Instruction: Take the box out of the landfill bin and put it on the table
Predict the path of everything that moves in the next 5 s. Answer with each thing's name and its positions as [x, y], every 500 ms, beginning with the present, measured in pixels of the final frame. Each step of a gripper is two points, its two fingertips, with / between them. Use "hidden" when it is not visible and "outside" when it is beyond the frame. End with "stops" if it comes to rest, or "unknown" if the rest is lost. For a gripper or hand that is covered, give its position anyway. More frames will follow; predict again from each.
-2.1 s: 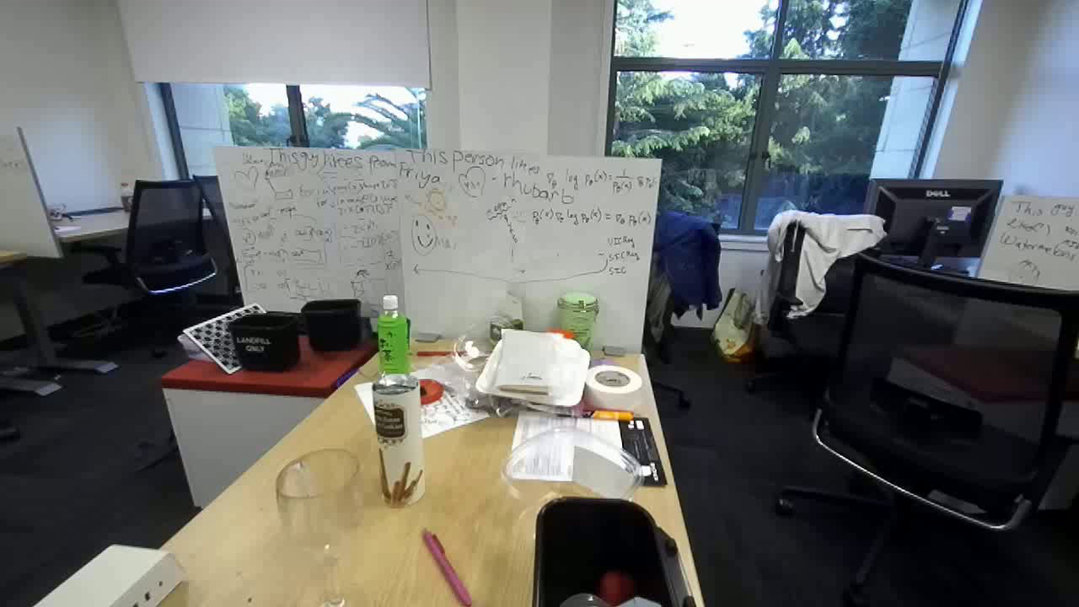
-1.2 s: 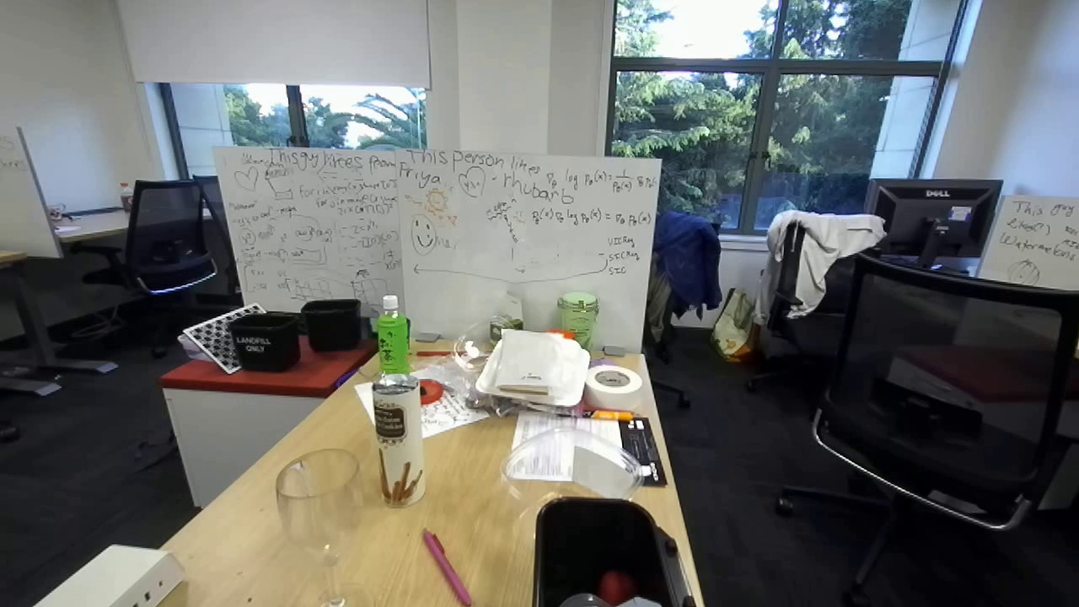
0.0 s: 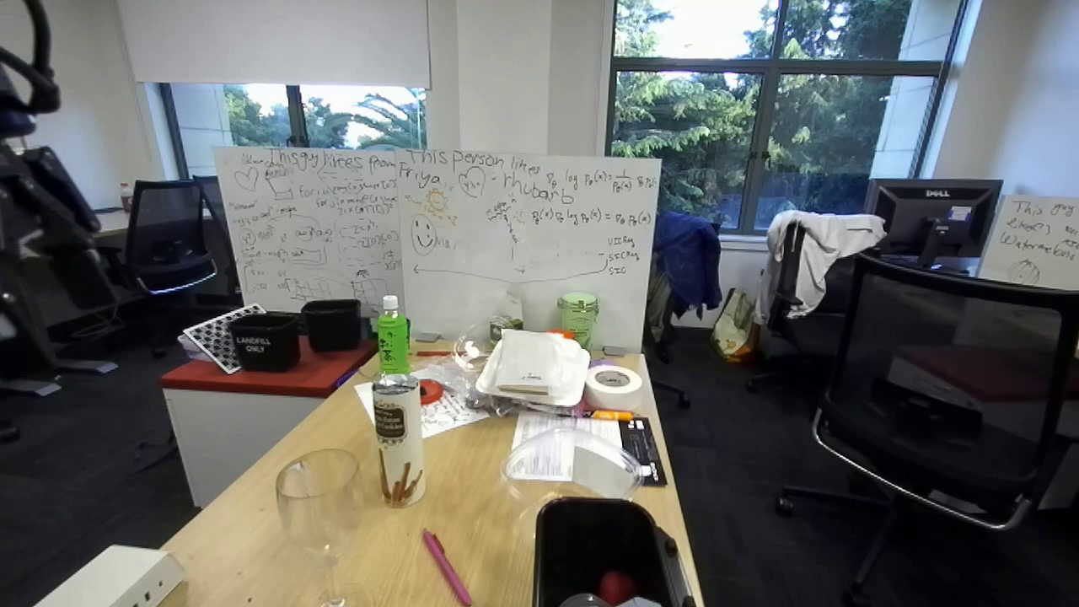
gripper: [51, 363]/[105, 303] [154, 390]/[226, 323] [154, 394]/[232, 325] [296, 460]/[370, 390] [401, 461]/[469, 398] [399, 461]/[469, 398] [470, 514]/[527, 441] [530, 554]/[570, 482] [563, 564]/[601, 496] [564, 561]/[602, 493] [578, 580]/[609, 513]

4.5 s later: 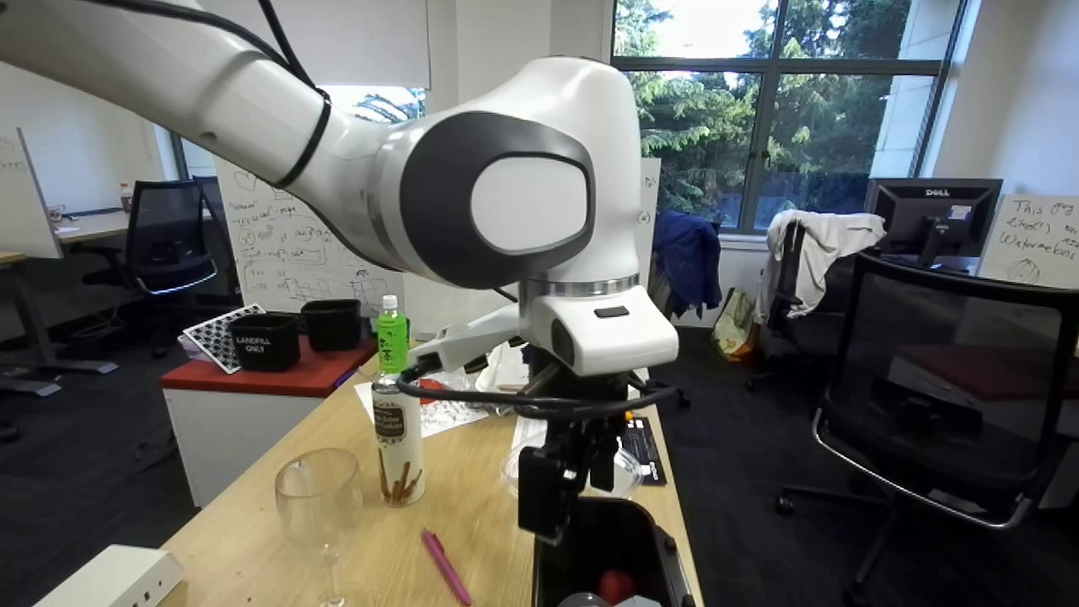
black plastic bin: [609, 563] [609, 563] [609, 563] [615, 562] [622, 561] [624, 561] [624, 561] [624, 561] [625, 561] [635, 561] [646, 558]
gripper: [564, 560]/[602, 492] [581, 582]/[611, 515] [617, 605]/[636, 539] outside/[651, 558] outside/[669, 568] outside/[654, 576] outside outside outside outside outside

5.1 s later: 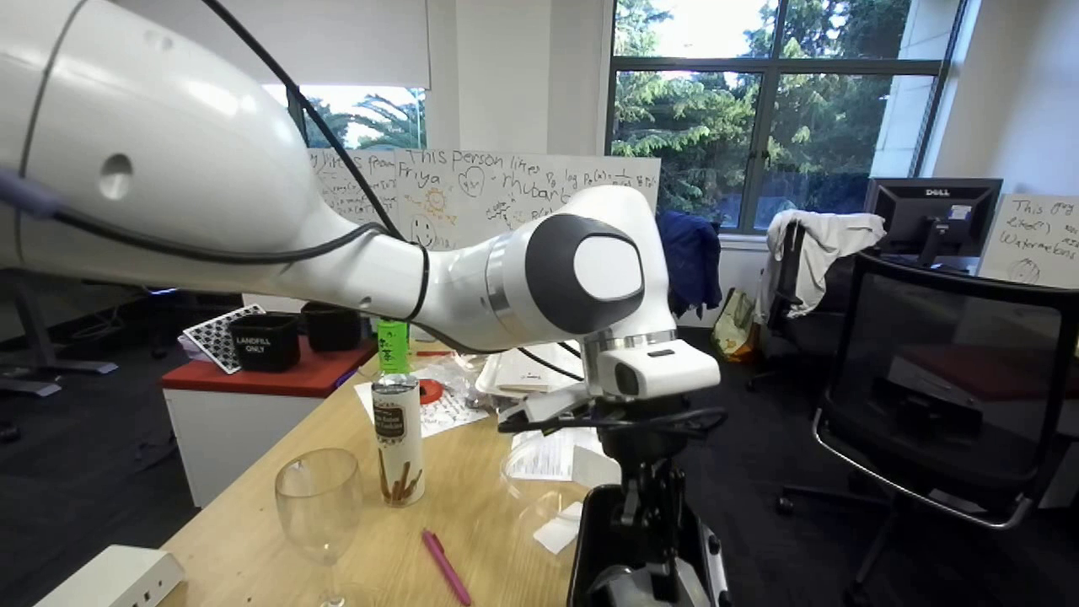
small grey box: [654, 594] [653, 547] [654, 501] [587, 509] [521, 516] [493, 533] [490, 557] [488, 580] hidden hidden hidden
gripper: [671, 600]/[671, 600] [678, 541]/[678, 541] [697, 497]/[697, 496] [677, 495]/[678, 494] [553, 511]/[554, 511] [423, 583]/[424, 582] outside [432, 602]/[433, 601] [416, 585]/[461, 559] [387, 584]/[480, 537] [377, 597]/[479, 548]

